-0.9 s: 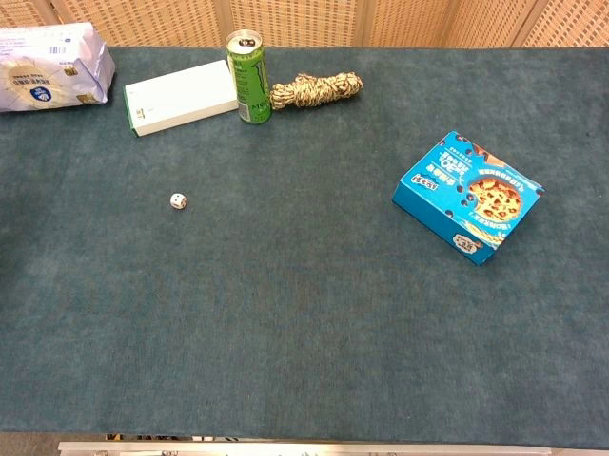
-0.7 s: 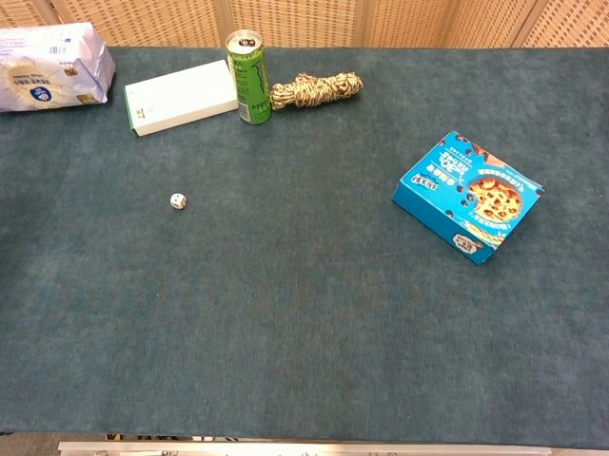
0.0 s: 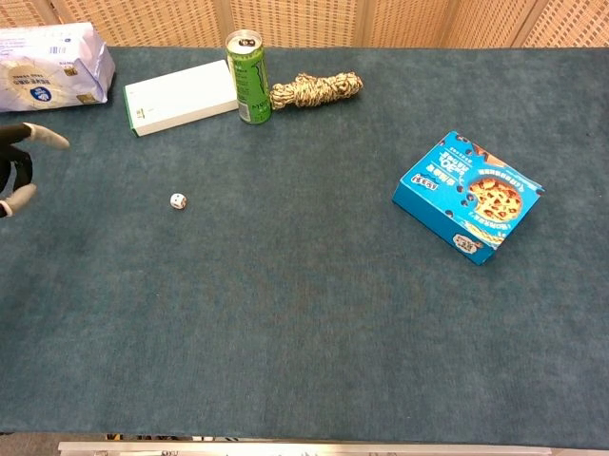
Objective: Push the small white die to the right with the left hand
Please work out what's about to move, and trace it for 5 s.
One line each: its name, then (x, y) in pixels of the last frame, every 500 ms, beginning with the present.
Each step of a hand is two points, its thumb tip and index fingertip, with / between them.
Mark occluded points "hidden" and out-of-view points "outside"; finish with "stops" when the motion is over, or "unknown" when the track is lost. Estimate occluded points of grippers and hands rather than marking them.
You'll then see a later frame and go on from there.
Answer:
small white die: (178, 201) (178, 201) (178, 201) (178, 201) (193, 203) (199, 203) (200, 203) (213, 199) (221, 195) stops
left robot hand: (33, 188)/(68, 145) (100, 193)/(145, 189) (116, 198)/(154, 196) (131, 199)/(168, 199) (150, 200)/(188, 204) (150, 200)/(189, 199) (155, 207)/(192, 206) (170, 203)/(206, 202) (183, 191)/(220, 188) (129, 162)/(163, 132) (7, 162)/(14, 103)

